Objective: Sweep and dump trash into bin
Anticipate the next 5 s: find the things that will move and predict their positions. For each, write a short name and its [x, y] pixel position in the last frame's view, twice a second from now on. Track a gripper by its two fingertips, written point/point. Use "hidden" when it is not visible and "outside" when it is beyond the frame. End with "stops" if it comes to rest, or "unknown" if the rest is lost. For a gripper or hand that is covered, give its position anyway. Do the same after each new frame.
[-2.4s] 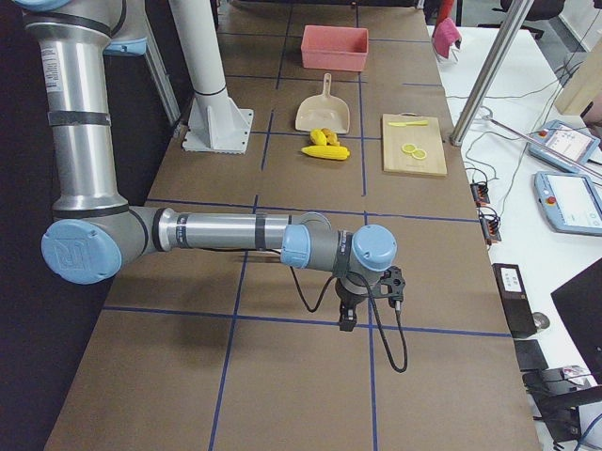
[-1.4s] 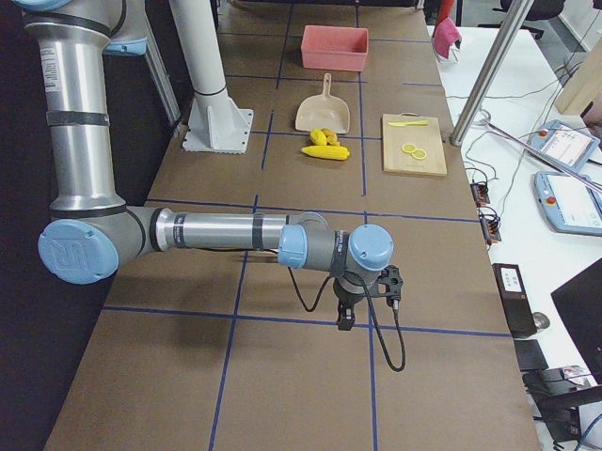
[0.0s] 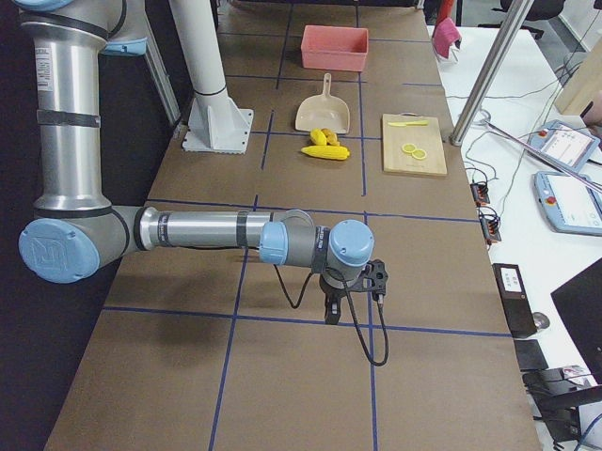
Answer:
beige hand brush with black bristles: [302, 255] [302, 255] [302, 255] [302, 255] [302, 255] [303, 252] [305, 239] [308, 227] [311, 211] [316, 194] [319, 189]
robot's left gripper: outside/[354, 6] [360, 21]/[351, 25] [356, 45]/[344, 47] [359, 59]/[345, 63] [356, 64]/[341, 67] [356, 64]/[341, 67] [355, 64]/[340, 68] [355, 65]/[339, 68] [353, 69]/[334, 70] [349, 74]/[330, 74] [344, 73]/[325, 73]
robot's right gripper: [330, 282]/[329, 316] [326, 256]/[327, 287] [314, 231]/[314, 259] [297, 234]/[296, 260] [290, 238]/[288, 264] [285, 241]/[283, 265] [284, 245]/[283, 263] [285, 239]/[285, 245] [293, 207]/[293, 214] [296, 191]/[297, 198] [301, 184]/[302, 191]

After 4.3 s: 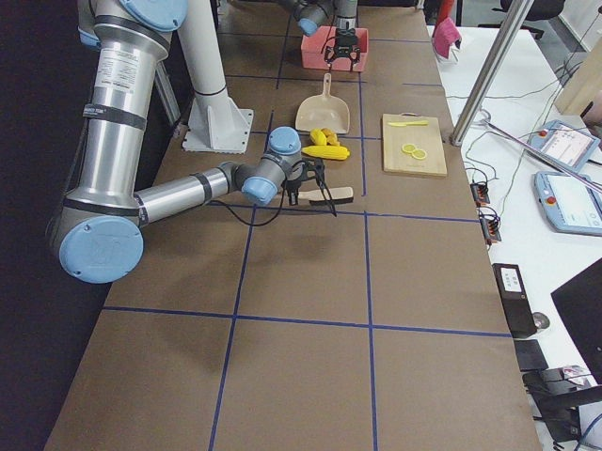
beige hand brush with black bristles: [314, 196] [318, 191] [322, 185] [322, 185] [322, 185] [319, 186] [316, 186] [313, 185] [311, 184] [308, 178] [306, 171]
robot's left gripper: [349, 73]/[330, 73] [347, 72]/[328, 72] [341, 76]/[322, 75] [333, 84]/[314, 83] [332, 87]/[313, 86] [334, 89]/[315, 88] [337, 93]/[320, 93] [334, 94]/[324, 94] [335, 93]/[328, 93] stops
robot's right gripper: [295, 195]/[295, 201] [300, 186]/[300, 192] [302, 184]/[302, 191] [302, 185]/[302, 191] [301, 185]/[302, 191] [299, 185]/[299, 192] [296, 185]/[297, 191] [296, 184]/[296, 190] [293, 182]/[293, 188] [288, 177]/[288, 183] [288, 167]/[288, 172]

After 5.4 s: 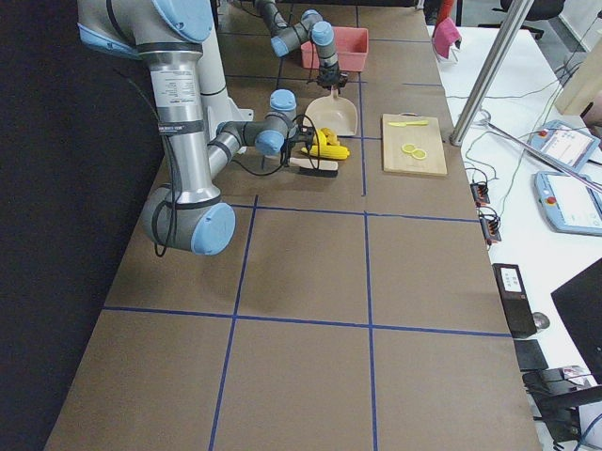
beige hand brush with black bristles: [304, 165] [307, 157] [309, 150] [310, 146] [316, 138] [320, 147] [324, 156] [328, 166] [329, 172] stops
beige dustpan: [331, 112] [330, 116] [328, 121] [327, 126] [329, 131] [338, 110] [346, 90] [355, 69] [363, 38] [364, 26] [364, 16]
yellow corn cob: [325, 152] [326, 149] [326, 146] [327, 143] [329, 136] [338, 116] [346, 95] [355, 74] [362, 43] [363, 31] [364, 20]
yellow lemon-like toy food: [318, 137] [313, 137] [310, 136] [310, 133] [319, 127] [326, 108] [332, 88] [339, 69] [347, 39] [349, 26] [351, 15]
orange-brown ginger-like toy food: [331, 137] [329, 137] [328, 137] [330, 134] [336, 127] [342, 106] [348, 86] [354, 65] [362, 35] [364, 22] [365, 11]
robot's left gripper: [339, 93]/[332, 94] [338, 97]/[331, 97] [332, 103]/[325, 104] [332, 112]/[325, 113] [333, 116]/[326, 117] [337, 110]/[330, 112] [345, 87]/[337, 88] [350, 57]/[343, 59] [358, 28]/[351, 30] [358, 7]/[351, 9] outside
robot's right gripper: [287, 161]/[287, 166] [291, 153]/[290, 158] [293, 145]/[293, 150] [294, 140]/[294, 145] [298, 131]/[297, 136] [303, 126]/[302, 132] [308, 145]/[307, 151] [309, 163]/[308, 169] [310, 169]/[309, 175] stops

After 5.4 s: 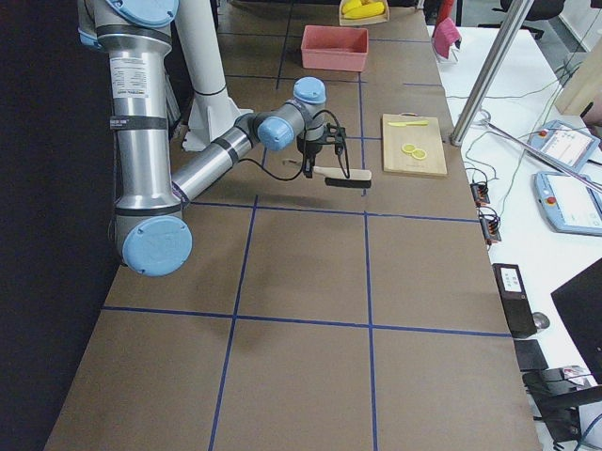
beige hand brush with black bristles: [329, 175] [329, 175] [329, 176] [329, 176] [329, 177] [329, 177] [329, 177] [329, 177] [329, 178] [324, 188] [319, 199]
beige dustpan: [364, 8] [361, 8] [357, 8] [357, 14] [359, 29] [342, 61] [325, 94] [317, 108] stops
yellow lemon-like toy food: [352, 6] [343, 21] [335, 37] [330, 45] stops
robot's left gripper: outside outside outside outside [360, 28]/[353, 29] [336, 73]/[330, 73] [326, 86]/[320, 86] [323, 90]/[317, 90] [323, 93]/[317, 93] [327, 91]/[318, 92] [340, 70]/[322, 73]
robot's right gripper: [310, 172]/[309, 178] [310, 174]/[310, 180] [311, 173]/[310, 179] [310, 172]/[310, 178] [310, 174]/[309, 180] [310, 174]/[310, 180] [310, 174]/[310, 180] [310, 174]/[310, 180] [310, 175]/[310, 181] [310, 175]/[310, 181] [300, 194]/[299, 200]

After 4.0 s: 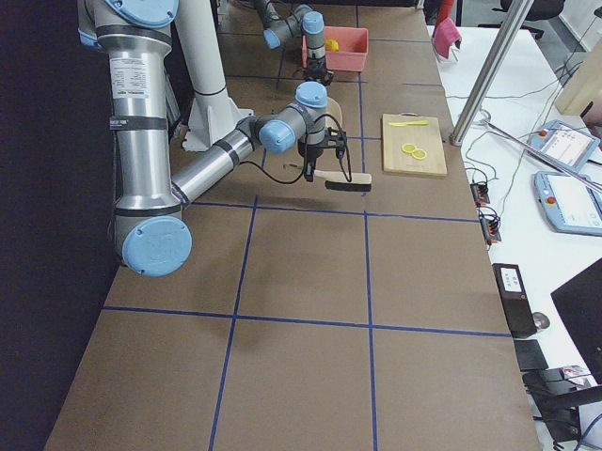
beige hand brush with black bristles: [329, 178] [324, 189] [318, 200] [308, 224] [297, 247] [294, 255] [293, 258] [293, 260] [293, 260] [293, 260] hidden
robot's left gripper: [323, 93]/[317, 93] [329, 90]/[318, 91] [341, 67]/[322, 70] [347, 43]/[329, 48] [350, 38]/[332, 44] [351, 37]/[334, 43] [351, 38]/[334, 43] [358, 22]/[341, 29] [356, 4]/[346, 12] outside/[344, 1] outside
robot's right gripper: [310, 175]/[310, 181] [310, 175]/[310, 181] [298, 197]/[298, 203] [285, 227]/[284, 234] [276, 248]/[275, 254] [274, 256]/[273, 263] [273, 253]/[272, 266] [279, 239]/[276, 265] [288, 242]/[284, 269] [301, 261]/[298, 290] [314, 274]/[312, 305]

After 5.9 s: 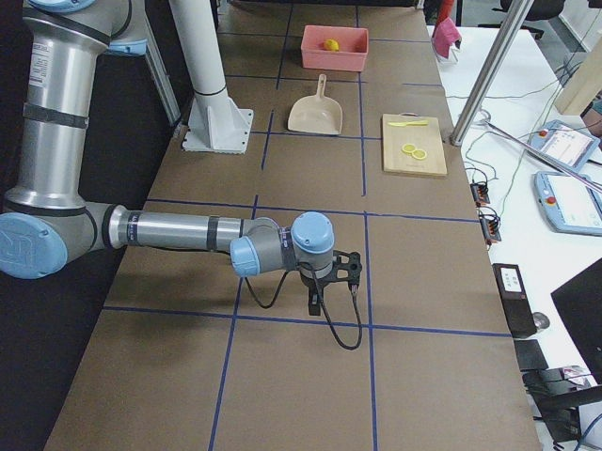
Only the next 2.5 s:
robot's right gripper: [320, 277]/[317, 308] [314, 275]/[313, 306] [310, 281]/[311, 312] [309, 282]/[310, 314] [304, 284]/[305, 316] [298, 284]/[299, 317]

